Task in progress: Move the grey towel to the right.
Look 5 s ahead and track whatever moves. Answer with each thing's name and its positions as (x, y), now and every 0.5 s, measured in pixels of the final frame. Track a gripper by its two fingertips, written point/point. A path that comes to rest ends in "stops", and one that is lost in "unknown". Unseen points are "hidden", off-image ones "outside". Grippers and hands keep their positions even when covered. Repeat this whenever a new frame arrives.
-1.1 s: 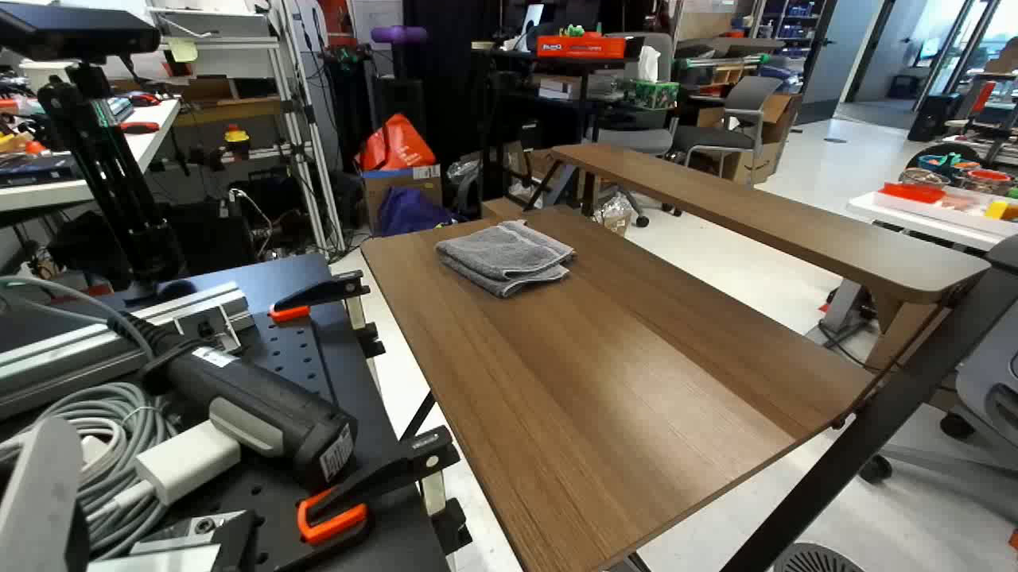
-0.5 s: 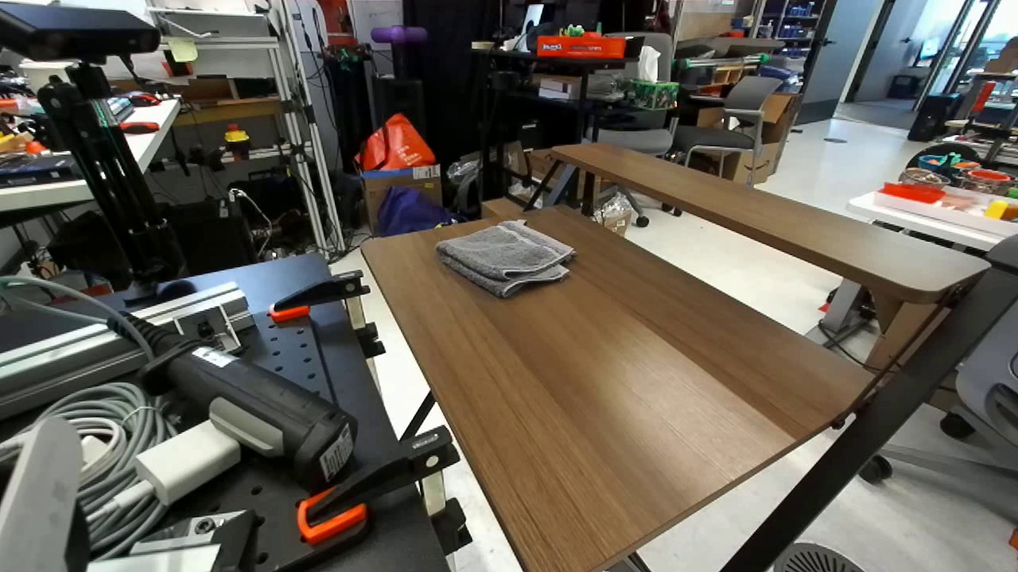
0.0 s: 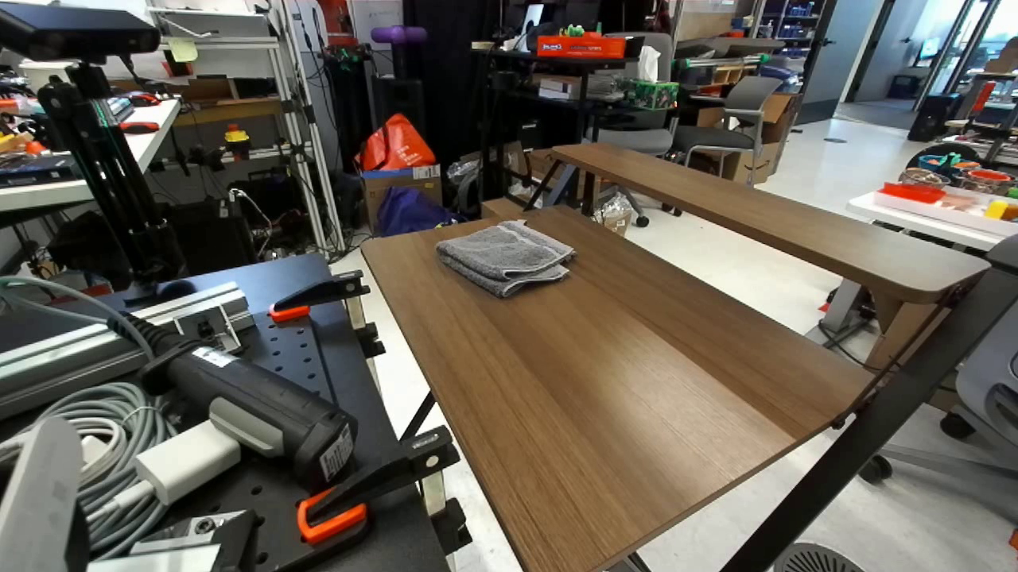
grey towel: (504, 257) (504, 257) (504, 257) (504, 257) (504, 257) (504, 257) (504, 257) (504, 257) (504, 257) (509, 260) (542, 280)
gripper: outside outside outside outside (422, 68)/(391, 66) (468, 135)/(433, 124) (468, 201)/(434, 186) (494, 236)/(462, 220) (510, 254)/(478, 237) (514, 269)/(485, 249) (541, 290)/(519, 261)

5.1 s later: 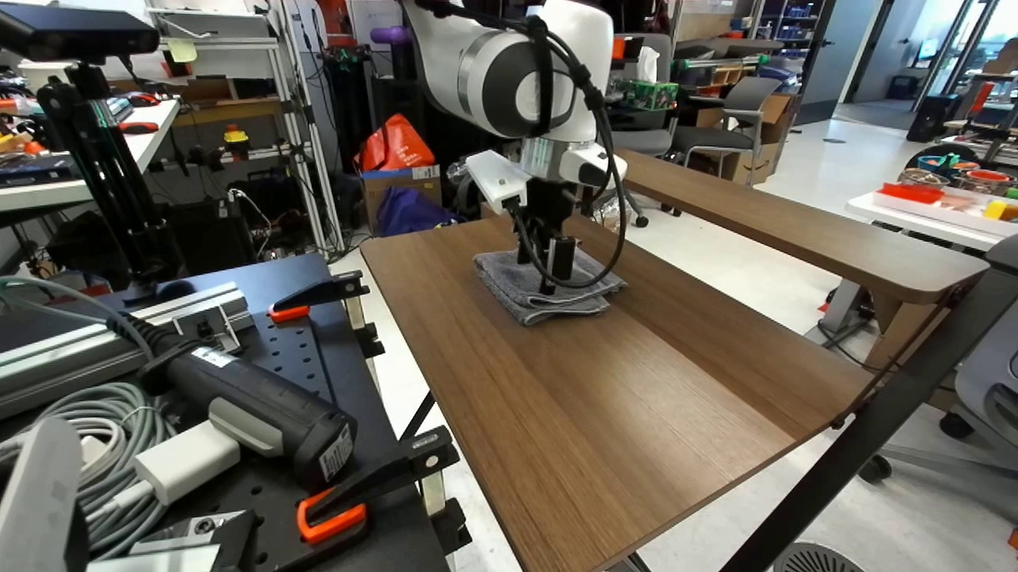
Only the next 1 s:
grey towel: (547, 283) (580, 319) (608, 350)
gripper: (546, 295)/(525, 264) (568, 330)/(556, 290) (584, 377)/(584, 324)

